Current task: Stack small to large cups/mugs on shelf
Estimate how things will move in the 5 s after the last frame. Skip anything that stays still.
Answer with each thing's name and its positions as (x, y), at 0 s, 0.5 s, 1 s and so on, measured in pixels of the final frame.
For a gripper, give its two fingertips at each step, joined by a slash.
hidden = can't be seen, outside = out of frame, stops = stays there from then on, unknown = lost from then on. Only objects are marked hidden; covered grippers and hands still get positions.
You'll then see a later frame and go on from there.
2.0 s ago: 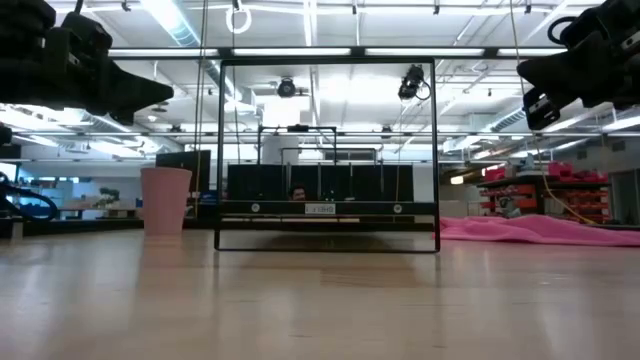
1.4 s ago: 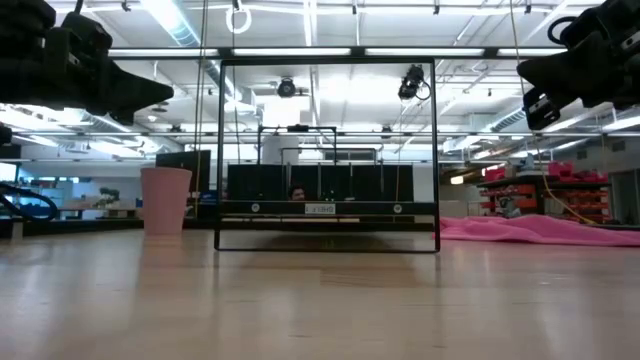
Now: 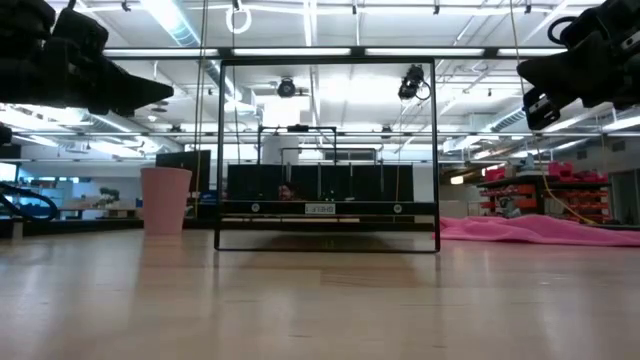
robot's left gripper: (171, 91)/(170, 90) (157, 11)/(155, 9) (155, 8)/(153, 4) outside outside outside (156, 10)/(154, 6) (157, 13)/(155, 8) (160, 20)/(158, 15) stops
robot's right gripper: (518, 73)/(517, 74) (527, 1)/(525, 3) outside outside outside outside outside outside outside outside outside

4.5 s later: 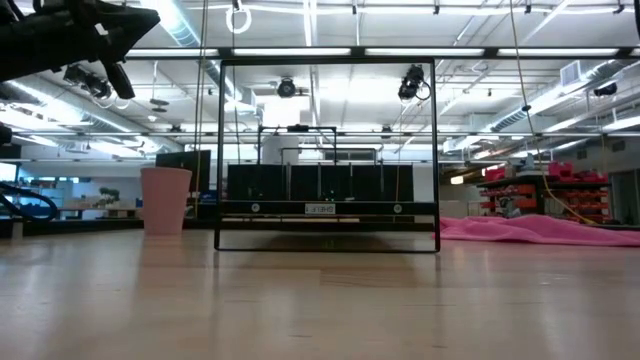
blue translucent tumbler: hidden hidden hidden (561, 49) (462, 37) (406, 43) (360, 70) (342, 84) (343, 107) (343, 116) (339, 118)
robot's left gripper: (160, 19)/(159, 16) (160, 19)/(159, 16) (160, 18)/(159, 17) (160, 19)/(159, 17) (161, 21)/(160, 19) (161, 21)/(160, 18) (161, 22)/(160, 19) (163, 26)/(162, 25) (165, 33)/(165, 31) (167, 37)/(166, 35) (167, 38)/(166, 35)
robot's right gripper: outside outside outside (572, 5)/(572, 5) (494, 19)/(494, 19) (422, 25)/(422, 25) (380, 56)/(380, 56) (359, 68)/(359, 68) (357, 88)/(357, 88) (352, 93)/(352, 93) (346, 95)/(346, 96)

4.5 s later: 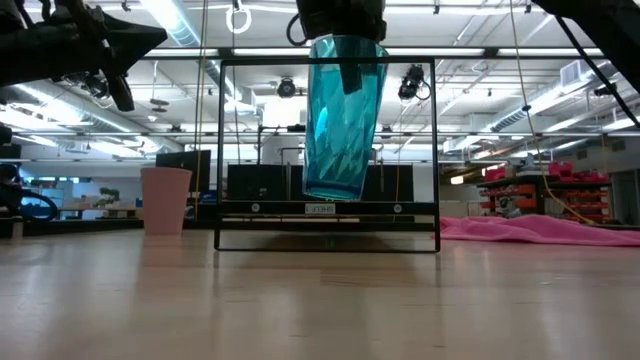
robot's left gripper: (167, 37)/(166, 35) (167, 38)/(166, 35) (167, 38)/(166, 35) (167, 38)/(166, 36) (167, 37)/(166, 35) outside outside outside outside outside outside
robot's right gripper: (352, 93)/(352, 93) (346, 95)/(346, 96) (345, 91)/(345, 94) (340, 89)/(341, 95) (342, 79)/(344, 87) (359, 20)/(361, 29) outside outside outside outside outside

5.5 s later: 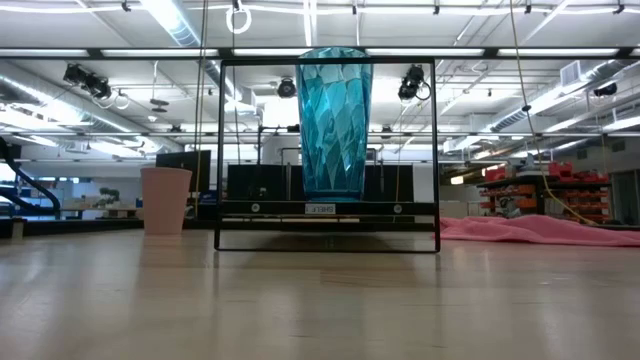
orange plastic cup: hidden hidden (160, 180) (160, 180) (160, 180) (160, 180) (138, 186) (122, 189) (181, 164) (428, 82) (598, 92)
robot's right gripper: outside outside outside outside outside outside/(265, 26) (213, 39)/(230, 79) (227, 85)/(228, 89) (276, 68)/(276, 68) outside outside

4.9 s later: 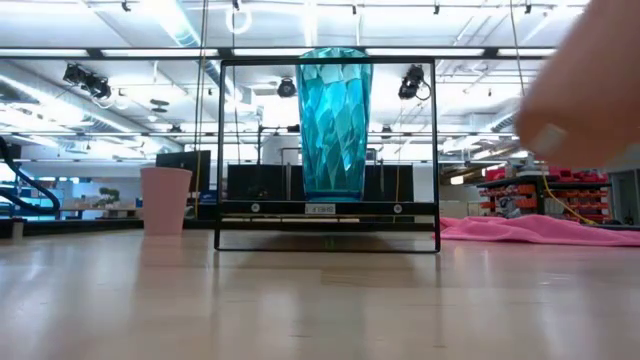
orange plastic cup: (598, 92) hidden hidden (638, 188) (635, 181) (632, 171) (630, 166) stops
robot's left gripper: outside outside outside outside outside outside (79, 97)/(81, 78) outside outside outside outside
robot's right gripper: outside outside outside outside outside outside (623, 51)/(631, 62) outside outside outside outside

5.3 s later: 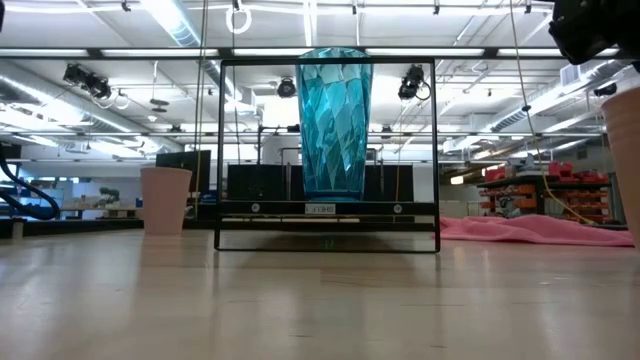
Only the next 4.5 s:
orange plastic cup: (630, 166) (594, 123) (557, 80) (517, 50) (464, 73) (419, 92) (400, 117) (375, 130) (351, 143) (343, 150)
robot's left gripper: outside outside outside outside outside outside outside (226, 32)/(226, 29) (241, 63)/(242, 60) (251, 71)/(252, 68)
robot's right gripper: outside outside (616, 65)/(616, 66) (521, 39)/(521, 39) (479, 54)/(479, 54) (428, 73)/(428, 73) (413, 99)/(413, 99) (379, 102)/(379, 102) (358, 123)/(358, 123) (350, 130)/(350, 130)

